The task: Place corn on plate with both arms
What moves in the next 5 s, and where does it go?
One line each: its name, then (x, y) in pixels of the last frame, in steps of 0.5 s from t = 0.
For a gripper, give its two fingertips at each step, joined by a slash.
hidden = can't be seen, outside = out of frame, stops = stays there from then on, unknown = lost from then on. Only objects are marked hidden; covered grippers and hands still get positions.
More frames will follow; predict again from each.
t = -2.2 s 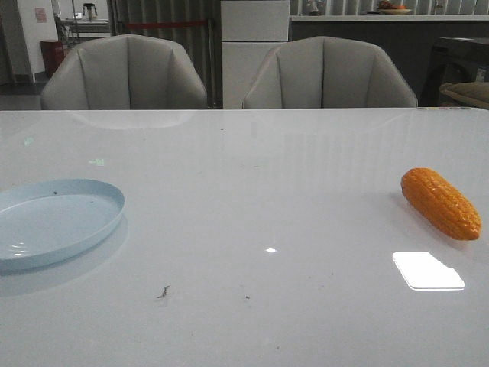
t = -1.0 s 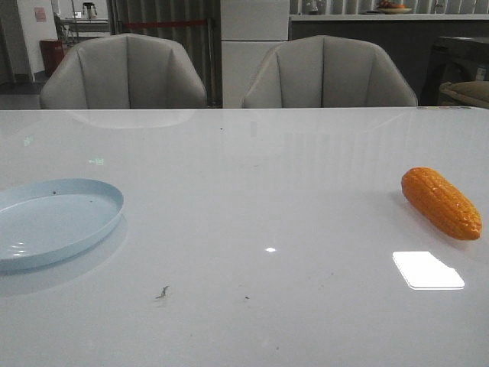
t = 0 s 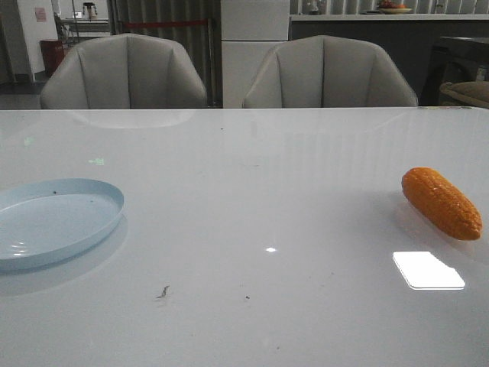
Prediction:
light blue plate: (40, 224) (40, 224) (40, 224) (40, 224) (40, 224) (46, 214) (136, 119) (224, 107) (274, 204) (270, 224) (270, 226)
robot's left gripper: outside outside outside outside outside outside (25, 75)/(34, 70) (169, 117)/(178, 112) (198, 215)/(208, 213) (195, 220)/(211, 217) (202, 141)/(222, 138)

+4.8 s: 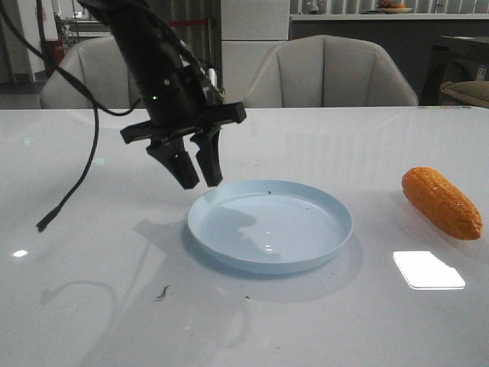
orange corn cob: (441, 203) (441, 203) (439, 203) (437, 203) (434, 203) (395, 141) (291, 140) (272, 203) (271, 217) stops
robot's left gripper: (197, 197)/(218, 194) outside outside outside outside outside outside stops
robot's right gripper: outside outside (474, 59)/outside (430, 163)/(482, 166) (399, 214)/(448, 217) (378, 160)/(412, 160) (259, 146)/(292, 142) (241, 229)/(275, 217) (234, 170)/(278, 159) outside outside

